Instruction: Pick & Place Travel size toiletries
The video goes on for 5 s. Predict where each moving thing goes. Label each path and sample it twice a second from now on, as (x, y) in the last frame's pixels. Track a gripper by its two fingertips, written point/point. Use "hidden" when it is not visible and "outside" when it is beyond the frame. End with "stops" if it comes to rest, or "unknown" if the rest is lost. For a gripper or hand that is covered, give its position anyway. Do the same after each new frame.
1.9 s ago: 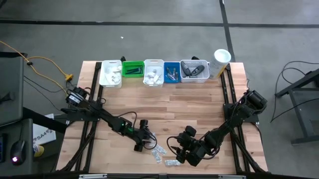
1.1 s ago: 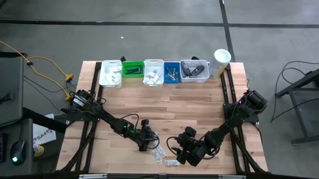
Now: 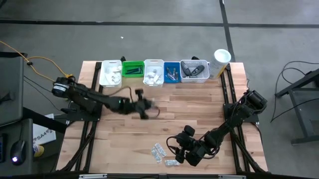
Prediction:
small white toiletry sachet: (152, 104) (154, 76) (153, 76) stops
small white toiletry sachet: (172, 163) (172, 163) (172, 163) (172, 163) (172, 163) (172, 163) (172, 163) (172, 163) (172, 162) (172, 150) (170, 124)
robot's left gripper: (152, 102)/(152, 102) (150, 75)/(150, 75) (150, 75)/(151, 78) (147, 79)/(149, 85) (146, 95)/(146, 99) (143, 99)/(143, 103) (143, 99)/(143, 103) (143, 99)/(143, 103) (142, 99)/(143, 103) (142, 98)/(142, 102) (140, 94)/(140, 98)
robot's right gripper: (170, 146)/(173, 137) (168, 140)/(171, 132) (167, 139)/(170, 131) (168, 145)/(171, 136) (176, 159)/(175, 150) (175, 161)/(173, 152) (172, 167)/(169, 158) (173, 163)/(171, 155) (174, 161)/(174, 158) (176, 158)/(176, 158) (169, 117)/(169, 117)

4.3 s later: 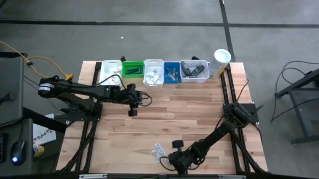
small white toiletry sachet: (172, 162) (171, 133) (167, 114) (162, 97) (157, 80) (156, 77) stops
small white toiletry sachet: (160, 150) (160, 150) (160, 150) (160, 150) (160, 150) (160, 150) (160, 150) (160, 150) (160, 150) (159, 149) (158, 116)
robot's left gripper: (142, 99)/(142, 102) (142, 95)/(142, 99) (135, 93)/(136, 97) (132, 93)/(133, 97) stops
robot's right gripper: (174, 160)/(174, 160) (174, 137)/(174, 137) (159, 92)/(159, 92) (155, 74)/(155, 74) (156, 79)/(159, 75) (166, 112)/(165, 106) (164, 138)/(161, 131) (161, 154)/(156, 146) (163, 154)/(159, 147) (163, 147)/(163, 146) (159, 121)/(159, 121)

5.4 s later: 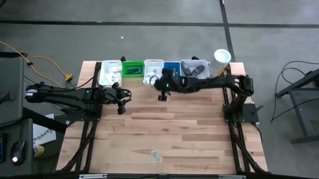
small white toiletry sachet: (155, 85) (154, 78) stops
small white toiletry sachet: (157, 155) (157, 155) (157, 155) (157, 155) (157, 155) (157, 155) (157, 155) (156, 155) (156, 155) (156, 155) (155, 128)
robot's left gripper: (131, 95)/(132, 99) (131, 97)/(132, 100) (132, 98)/(132, 102) (139, 105)/(139, 108) (147, 121)/(147, 125) (153, 141)/(154, 145) (156, 148)/(157, 154) (155, 148)/(157, 155) (153, 146)/(154, 154) (152, 148)/(152, 150) (154, 127)/(154, 127)
robot's right gripper: (156, 85)/(156, 84) (157, 77)/(158, 76) (157, 78)/(159, 73) (164, 93)/(167, 86) (175, 118)/(177, 110) (181, 138)/(183, 129) (188, 146)/(189, 136) (190, 148)/(191, 138) stops

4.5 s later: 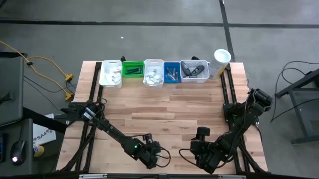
small white toiletry sachet: (156, 155) (155, 128) (155, 101) (155, 74) (156, 77) stops
robot's left gripper: (152, 148)/(152, 150) (154, 127)/(154, 127) (154, 79)/(154, 79) (153, 72)/(154, 74) (154, 73)/(155, 79) (147, 77)/(148, 83) (131, 84)/(132, 90) (123, 86)/(124, 92) (121, 86)/(124, 92) stops
robot's right gripper: (191, 149)/(192, 139) (191, 149)/(191, 139) (186, 143)/(188, 133) (184, 139)/(187, 129) (181, 138)/(184, 129) (186, 119)/(191, 111) (182, 101)/(183, 93) (190, 100)/(191, 93) (196, 99)/(197, 92) (197, 101)/(198, 94) (197, 101)/(198, 95)

